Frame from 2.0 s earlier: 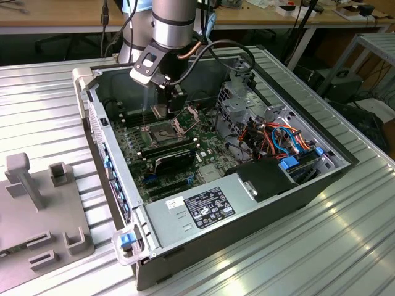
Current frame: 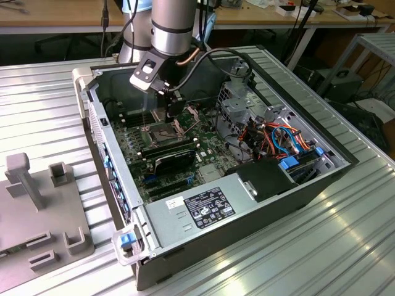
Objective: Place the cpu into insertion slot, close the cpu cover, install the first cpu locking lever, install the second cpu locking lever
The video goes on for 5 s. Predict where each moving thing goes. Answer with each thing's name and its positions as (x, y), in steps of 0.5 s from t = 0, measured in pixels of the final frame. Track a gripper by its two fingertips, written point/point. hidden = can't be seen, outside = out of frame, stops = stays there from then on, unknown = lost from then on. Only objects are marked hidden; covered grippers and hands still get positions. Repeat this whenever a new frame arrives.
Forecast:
square silver CPU chip: (162, 115) (162, 116) (162, 118) (162, 120) (162, 121) (162, 123) (162, 124) (162, 126) stops
gripper: (169, 119)/(162, 107) (169, 120)/(162, 108) (169, 122)/(162, 110) (169, 125)/(162, 113) (169, 125)/(162, 113) (169, 127)/(162, 115) (169, 129)/(162, 117) (168, 131)/(162, 119) (168, 132)/(161, 120) stops

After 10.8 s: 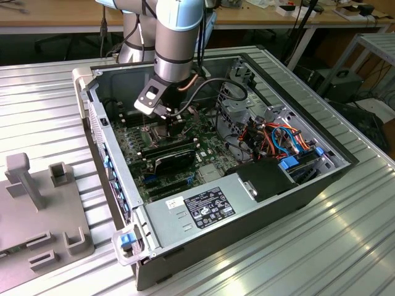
gripper: (170, 137)/(163, 125) (171, 137)/(164, 124) (171, 137)/(163, 124) (171, 135)/(163, 121) (172, 132)/(164, 118) (171, 129)/(165, 119) (168, 125)/(167, 123) stops

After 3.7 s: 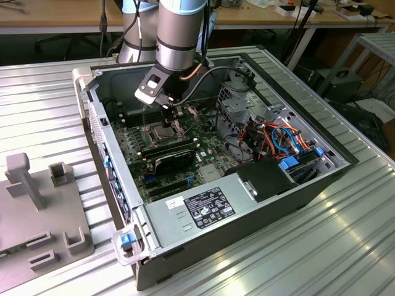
gripper: (167, 124)/(167, 124) (167, 124)/(167, 124) (167, 124)/(167, 124) (168, 121)/(168, 120) (168, 119)/(168, 119) (169, 117)/(169, 117) (169, 116)/(169, 116) (169, 114)/(169, 114) (170, 112)/(169, 112) (170, 111)/(170, 111) (172, 104)/(171, 104)

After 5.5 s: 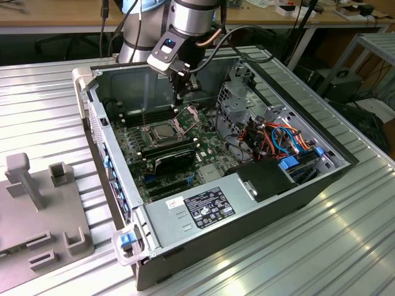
gripper: (178, 103)/(178, 103) (183, 102)/(183, 102) (187, 101)/(187, 101) (188, 101)/(187, 101) (188, 101)/(187, 101) (188, 101)/(188, 101) (192, 101)/(192, 100) (195, 101)/(195, 101) (198, 103)/(197, 103) (199, 105)/(199, 105) (201, 106)/(201, 106)

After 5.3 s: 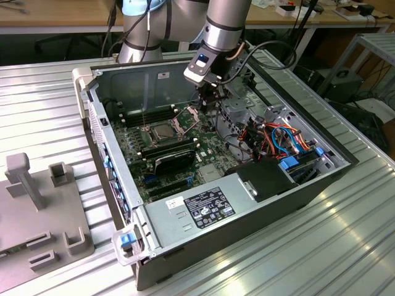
gripper: (203, 107)/(202, 107) (202, 110)/(202, 110) (200, 111)/(200, 111) (197, 112)/(197, 112) (196, 112)/(196, 112) (196, 113)/(196, 113) (196, 113)/(196, 113) (196, 113)/(196, 113) (195, 113)/(194, 113) stops

